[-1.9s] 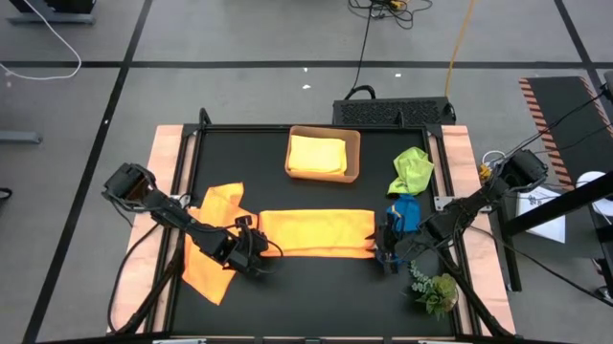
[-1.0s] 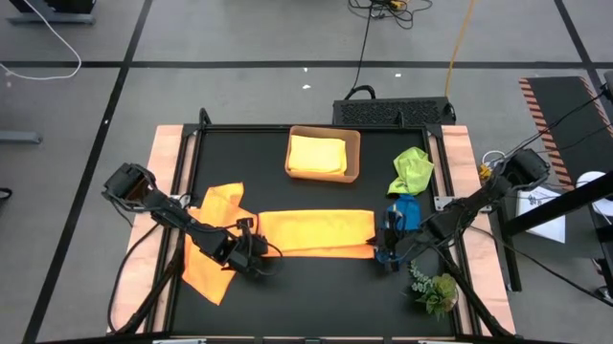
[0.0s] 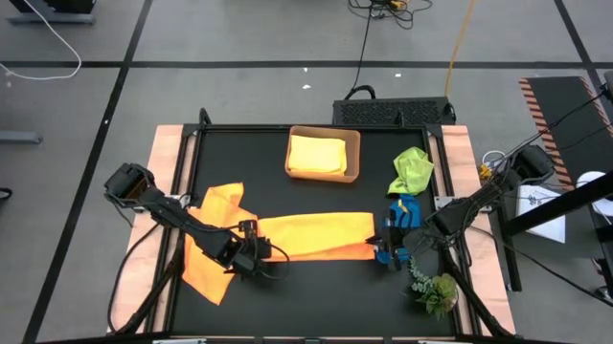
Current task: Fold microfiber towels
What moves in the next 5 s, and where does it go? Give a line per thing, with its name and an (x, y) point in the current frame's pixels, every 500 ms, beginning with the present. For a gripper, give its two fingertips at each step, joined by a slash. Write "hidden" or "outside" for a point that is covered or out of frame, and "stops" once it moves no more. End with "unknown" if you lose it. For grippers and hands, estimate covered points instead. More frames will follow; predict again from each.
left gripper: (268, 250)/(268, 253) (268, 252)/(268, 255) (268, 254)/(268, 257) (268, 253)/(268, 256) (267, 252)/(267, 255) (267, 252)/(267, 255) (268, 257)/(268, 260) (270, 261)/(269, 265) (270, 261)/(269, 268) (267, 241)/(264, 255) (264, 230)/(262, 244)
right gripper: (365, 241)/(366, 244) (365, 243)/(366, 246) (365, 247)/(366, 250) (365, 247)/(366, 250) (365, 247)/(366, 250) (365, 247)/(366, 250) (365, 248)/(366, 251) (365, 248)/(367, 254) (366, 247)/(368, 259) (360, 221)/(360, 231) (360, 212)/(360, 219)

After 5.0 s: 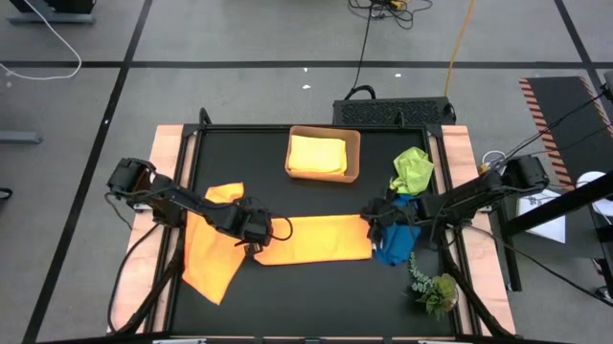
left gripper: (264, 230)/(262, 244) (270, 235)/(268, 249) (276, 240)/(274, 254) (286, 247)/(284, 259) (284, 247)/(284, 257) (274, 233)/(274, 246) (274, 244)/(274, 252) (275, 254)/(274, 258) (269, 250)/(268, 258) stops
right gripper: (360, 212)/(360, 219) (359, 210)/(356, 218) (357, 207)/(352, 218) (346, 230)/(347, 240) (340, 241)/(342, 250) (343, 247)/(345, 257) (346, 237)/(348, 246) (349, 226)/(351, 234) (349, 224)/(351, 233) (343, 231)/(346, 240) (333, 246)/(338, 252)

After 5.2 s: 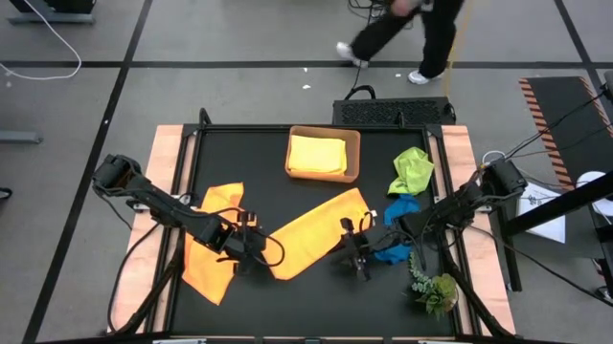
left gripper: (265, 249)/(263, 259) (265, 251)/(261, 265) (262, 247)/(259, 268) (261, 247)/(257, 266) (261, 248)/(257, 263) (261, 245)/(258, 261) (261, 244)/(258, 259) (261, 245)/(259, 256) (262, 245)/(261, 250) (263, 243)/(262, 247) (263, 242)/(262, 246)
right gripper: (329, 251)/(334, 257) (327, 252)/(333, 260) (325, 252)/(332, 261) (325, 252)/(331, 262) (325, 251)/(331, 262) (325, 251)/(331, 262) (325, 251)/(331, 262) (325, 251)/(332, 262) (324, 248)/(332, 261) (313, 261)/(318, 275) (292, 270)/(297, 284)

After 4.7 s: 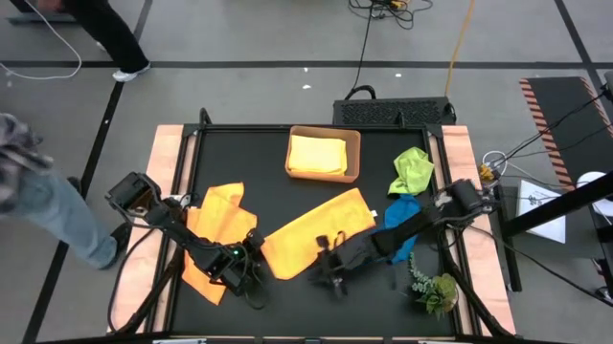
orange microfiber towel with white tag: (316, 233) (316, 233) (316, 233) (305, 248) (293, 263) (297, 265) (304, 252) (308, 241) (310, 232) (310, 224) (311, 224)
left gripper: (263, 242)/(262, 246) (262, 242)/(262, 246) (262, 242)/(262, 246) (256, 272)/(253, 277) (249, 302)/(245, 308) (264, 285)/(262, 289) (284, 243)/(284, 247) (292, 215)/(292, 219) (294, 203)/(294, 207) (294, 199)/(294, 205) (296, 223)/(292, 235)
right gripper: (308, 267)/(312, 281) (281, 272)/(287, 287) (275, 269)/(279, 281) (282, 290)/(285, 298) (289, 312)/(291, 315) (299, 295)/(301, 299) (315, 251)/(316, 254) (318, 225)/(319, 228) (319, 214)/(320, 217) (319, 204)/(319, 209) (320, 205)/(318, 214)

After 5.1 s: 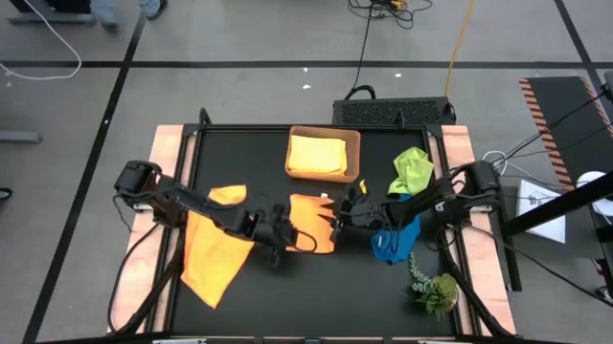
orange microfiber towel with white tag: (311, 224) (307, 222) (302, 243) (300, 251) (300, 251) (300, 251) (300, 251) (301, 248) (299, 249) stops
left gripper: (296, 227)/(292, 241) (292, 237)/(290, 241) (281, 236)/(277, 250) (275, 244)/(270, 260) (272, 263)/(268, 275) (286, 278)/(281, 288) (298, 275)/(292, 284) (298, 270)/(293, 278) (295, 268)/(290, 274) (292, 266)/(288, 271) (290, 264)/(288, 268)
right gripper: (320, 205)/(318, 215) (323, 203)/(320, 211) (317, 233)/(317, 243) (314, 235)/(314, 246) (315, 233)/(314, 242) (314, 231)/(313, 241) (314, 232)/(313, 242) (314, 237)/(314, 247) (311, 255)/(313, 268) (305, 263)/(310, 280) (301, 255)/(306, 273)

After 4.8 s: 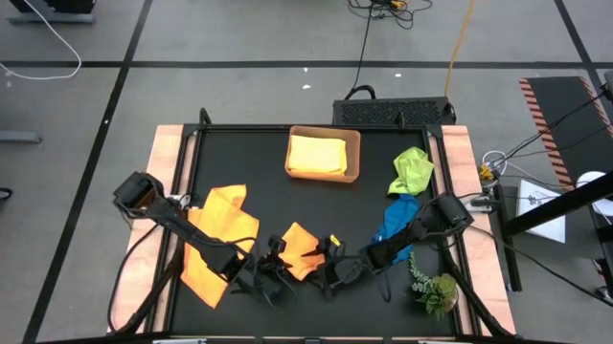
orange microfiber towel with white tag: (296, 251) (294, 249) (291, 247) (289, 244) (288, 242) (288, 242) (288, 243) (289, 242) (292, 234) (303, 199) (313, 157)
left gripper: (291, 265)/(288, 269) (289, 263)/(287, 266) (287, 261)/(285, 264) (293, 258)/(290, 266) (292, 259)/(290, 270) (283, 260)/(281, 268) (274, 261)/(271, 267) (269, 259)/(266, 262) (270, 241)/(268, 245) (278, 184)/(277, 188) (287, 139)/(286, 142)
right gripper: (301, 255)/(306, 276) (302, 254)/(307, 269) (304, 252)/(308, 263) (301, 245)/(307, 258) (300, 241)/(306, 255) (301, 241)/(306, 254) (301, 242)/(306, 252) (303, 241)/(307, 249) (308, 234)/(311, 238) (325, 200)/(326, 204) (332, 158)/(333, 162)

